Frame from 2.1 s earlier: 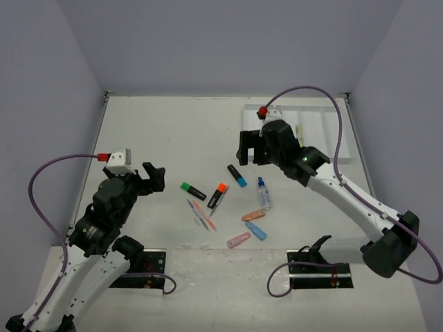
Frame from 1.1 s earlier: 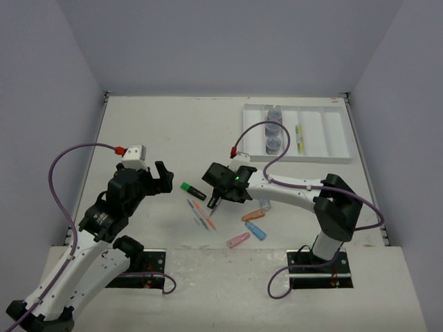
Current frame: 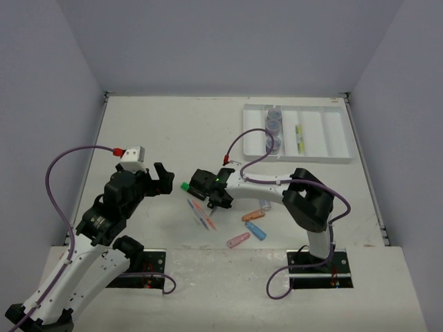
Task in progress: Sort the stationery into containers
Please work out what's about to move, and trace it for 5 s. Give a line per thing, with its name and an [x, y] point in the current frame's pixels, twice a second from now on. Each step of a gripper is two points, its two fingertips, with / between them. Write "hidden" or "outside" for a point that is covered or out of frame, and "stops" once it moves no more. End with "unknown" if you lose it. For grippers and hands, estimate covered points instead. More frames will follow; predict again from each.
dark pen with clear barrel: [219, 201] [218, 201] [218, 200] [235, 192] [249, 185] [255, 186] [259, 188] [261, 189] [263, 188] [264, 188] [252, 188]
robot's left gripper: [148, 174]/[173, 174] [149, 174]/[173, 174] [149, 174]/[173, 174] [157, 184]/[177, 177] [172, 211]/[186, 202] [186, 219]/[194, 215] [187, 224]/[194, 220] [190, 222]/[196, 219] [193, 222]/[197, 220] [193, 223]/[196, 221] [193, 219]/[193, 219]
robot's right gripper: [220, 200]/[225, 202] [219, 198]/[224, 200] [219, 198]/[221, 199] [230, 181]/[232, 182] [252, 181]/[254, 182] [257, 182]/[258, 183] [261, 185]/[262, 185] [262, 185]/[264, 186] [264, 185]/[265, 185] [265, 184]/[267, 185] [253, 185]/[254, 185]

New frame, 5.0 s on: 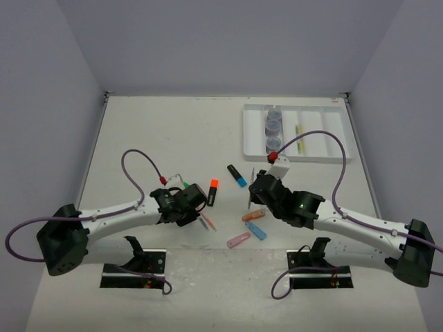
dark pen with clear barrel: [251, 188] [217, 211] [212, 207] [215, 202] [219, 201] [218, 201] [217, 200] [218, 197] [219, 191] [215, 189] [215, 191]
clear grey pen cap: hidden [208, 173] [206, 174] [210, 174] [213, 175] [210, 174] [211, 173] [214, 174] stops
robot's left gripper: [192, 217]/[192, 217] [208, 175]/[208, 175] [208, 176]/[208, 176] [211, 176]/[211, 176] [214, 176]/[214, 176] [211, 175]/[211, 175] [212, 174]/[212, 174] [216, 177]/[216, 177] stops
robot's right gripper: [250, 187]/[252, 187] [216, 207]/[217, 206] [211, 207]/[211, 205] [215, 202]/[216, 201] [217, 200]/[218, 199] [217, 201]/[218, 200] [217, 200]/[218, 199] [218, 197]/[219, 196] [219, 191]/[220, 189] [212, 190]/[213, 188] [212, 188]/[213, 186]

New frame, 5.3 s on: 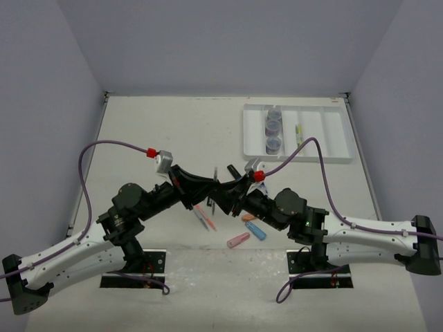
dark pen with clear barrel: [215, 192] [214, 192] [213, 194] [212, 196] [213, 190] [211, 178] [231, 162] [278, 138] [291, 139] [291, 141] [285, 140]
clear grey pen cap: [215, 172] [214, 174] [211, 177] [208, 180] [208, 175] [203, 167] [199, 163] hidden hidden [287, 131] [285, 130]
robot's left gripper: [219, 182]/[219, 182] [212, 176]/[218, 194] [205, 165]/[212, 179] [211, 166]/[214, 170] [215, 170]/[215, 170] [207, 157]/[207, 157] [194, 154]/[212, 161] [145, 162]/[171, 161] [148, 176]/[175, 179] [148, 176]/[175, 180] [139, 179]/[167, 177]
robot's right gripper: [207, 191]/[212, 186] [202, 192]/[203, 190] [200, 197]/[201, 195] [199, 198]/[200, 196] [202, 193]/[203, 191] [200, 177]/[201, 175] [213, 158]/[214, 157] [277, 135]/[278, 135] [294, 130]/[296, 130] [291, 130]/[299, 130] [229, 166]/[240, 163]

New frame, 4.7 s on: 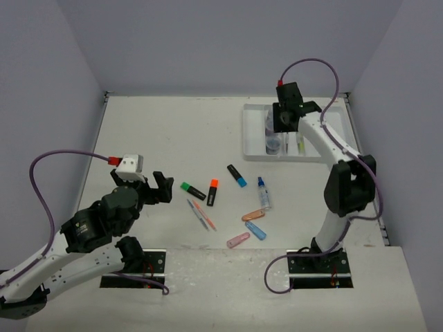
thin orange pen: [204, 215] [204, 215] [204, 215] [204, 215] [205, 215] [211, 208] [239, 184] [272, 189] [273, 192] stops
robot's left gripper: [145, 176]/[172, 178] [136, 180]/[164, 178] [132, 180]/[159, 177] [132, 180]/[160, 177] [133, 180]/[160, 177] [133, 180]/[160, 177] [164, 185]/[190, 190] [195, 239]/[209, 256] [200, 240]/[205, 246] [204, 241]/[208, 246] [205, 242]/[208, 246]
robot's right gripper: [279, 130]/[289, 130] [215, 193]/[221, 190] [200, 211]/[204, 208] [200, 213]/[203, 211] [203, 213]/[206, 211] [206, 211]/[206, 210] [242, 178]/[243, 178] [270, 185]/[271, 185] [272, 188]/[273, 188] stops

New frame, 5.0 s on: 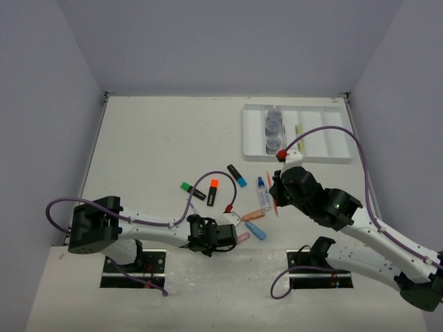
thin orange pen: [272, 194] [272, 194] [259, 202] [243, 206] [228, 211] [220, 212] [220, 212] [221, 211] [222, 211] [222, 208] [220, 203]
robot's left gripper: [206, 242]/[208, 245] [208, 242]/[208, 242] [222, 206]/[222, 206] [208, 179]/[208, 179] [208, 175]/[208, 175] [211, 177]/[211, 177] [212, 177]/[212, 177] [211, 177]/[211, 177] [212, 176]/[212, 176] [213, 177]/[213, 177] [216, 176]/[216, 176]
robot's right gripper: [271, 190]/[272, 189] [271, 190]/[272, 190] [256, 199]/[256, 199] [232, 207]/[232, 207] [218, 213]/[218, 212] [218, 209]/[219, 209] [219, 208]/[220, 208] [219, 209]/[220, 208] [220, 208]/[220, 208] [222, 206]/[222, 205] [220, 198]/[221, 198]

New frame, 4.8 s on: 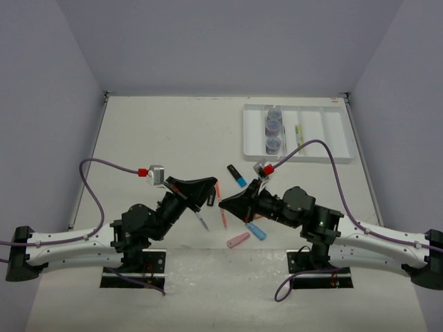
thin orange pen: [221, 206] [218, 197] [215, 193] stops
clear pen cap: [216, 183] [212, 176] [209, 173] [210, 173] [211, 174] hidden hidden hidden [210, 178] hidden hidden
robot's left gripper: [215, 178]/[215, 178] [213, 172]/[214, 172] [216, 179]/[216, 179] [218, 183]/[218, 184] [205, 165]/[217, 178] [211, 165]/[217, 171] [218, 171]/[219, 172] [220, 174]/[221, 174] [212, 166]/[213, 167] [223, 171]/[223, 171] [223, 173]/[223, 173]
robot's right gripper: [220, 202]/[220, 201] [219, 193]/[220, 192] [214, 190]/[214, 189] [202, 197]/[202, 196] [203, 197]/[204, 196] [204, 199]/[205, 198] [205, 201]/[206, 199] [206, 201]/[206, 199] [206, 201]/[206, 200] [206, 201]/[207, 200] [207, 196]/[207, 195]

